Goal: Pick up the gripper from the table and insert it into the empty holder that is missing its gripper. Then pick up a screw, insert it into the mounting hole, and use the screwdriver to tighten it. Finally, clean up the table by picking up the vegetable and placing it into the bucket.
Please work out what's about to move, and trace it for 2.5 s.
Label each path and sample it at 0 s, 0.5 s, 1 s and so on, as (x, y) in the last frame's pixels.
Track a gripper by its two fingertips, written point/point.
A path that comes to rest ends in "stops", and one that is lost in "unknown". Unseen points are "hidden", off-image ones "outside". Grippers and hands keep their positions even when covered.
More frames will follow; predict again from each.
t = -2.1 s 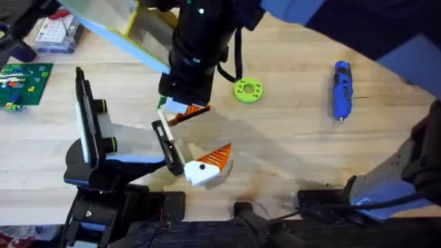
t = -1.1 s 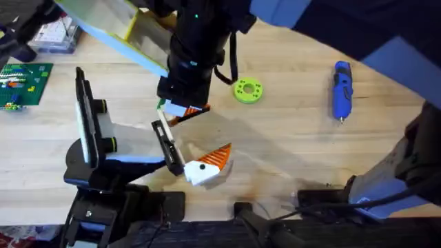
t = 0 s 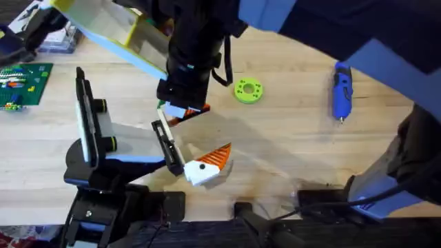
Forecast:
right gripper: (172, 125)/(174, 114) (172, 125)/(174, 114) (172, 128)/(175, 111) (170, 138)/(178, 99) (172, 137)/(181, 98) (178, 132)/(190, 94)

